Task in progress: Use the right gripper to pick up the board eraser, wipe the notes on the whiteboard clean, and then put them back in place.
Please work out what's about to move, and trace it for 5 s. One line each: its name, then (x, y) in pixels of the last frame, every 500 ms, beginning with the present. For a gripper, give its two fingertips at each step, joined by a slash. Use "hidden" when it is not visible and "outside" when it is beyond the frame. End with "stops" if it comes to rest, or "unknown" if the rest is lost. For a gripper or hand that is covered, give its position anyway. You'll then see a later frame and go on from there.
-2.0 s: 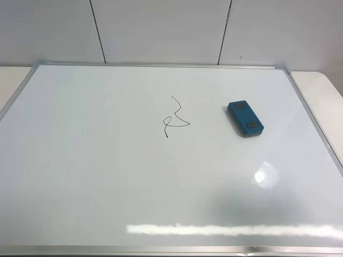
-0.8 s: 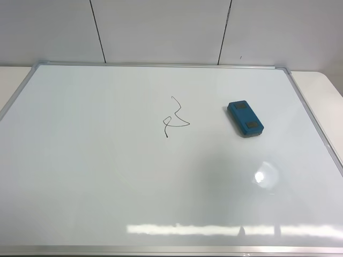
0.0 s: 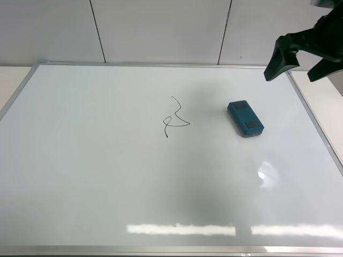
blue board eraser: (245, 118) (245, 118) (245, 118) (245, 118) (245, 118) (245, 119) (243, 120) (242, 114) (225, 98) (161, 114) (155, 136)
black robot gripper: (267, 81)/(311, 81) (239, 105)/(278, 104) (237, 111)/(273, 108) (233, 118)/(268, 114) (225, 120)/(259, 115) (228, 120)/(256, 116) (232, 121)/(252, 118) (232, 115)/(252, 112) (213, 99)/(234, 95) (148, 118)/(169, 108) (143, 140)/(162, 130)

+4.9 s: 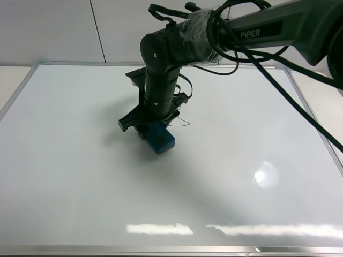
blue board eraser: (155, 135) (158, 137) (184, 120) (204, 110) (199, 109) (180, 111) (160, 112) (167, 108) (186, 99) (193, 88) (195, 74)
black robot gripper: (143, 140)/(162, 129) (146, 142)/(165, 131) (173, 124)/(192, 116) (193, 113)/(212, 106) (189, 112)/(208, 106) (169, 114)/(188, 107) (148, 116)/(168, 108) (156, 111)/(175, 104) (176, 102)/(195, 97) (183, 90)/(203, 85) (183, 76)/(204, 71)

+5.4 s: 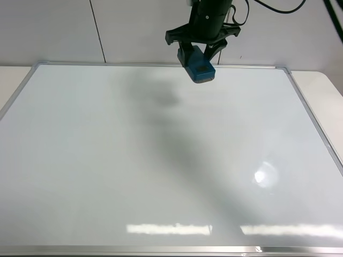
blue board eraser: (196, 64) (259, 107) (293, 132) (283, 132) (274, 132) (267, 132) (266, 132) stops
black robot gripper: (184, 66)/(205, 61) (246, 108)/(269, 104) (279, 132)/(303, 129) (270, 132)/(293, 129) (261, 131)/(283, 129) (255, 131)/(278, 130) (251, 131)/(281, 131) (250, 111)/(291, 114) (261, 66)/(307, 72) outside outside

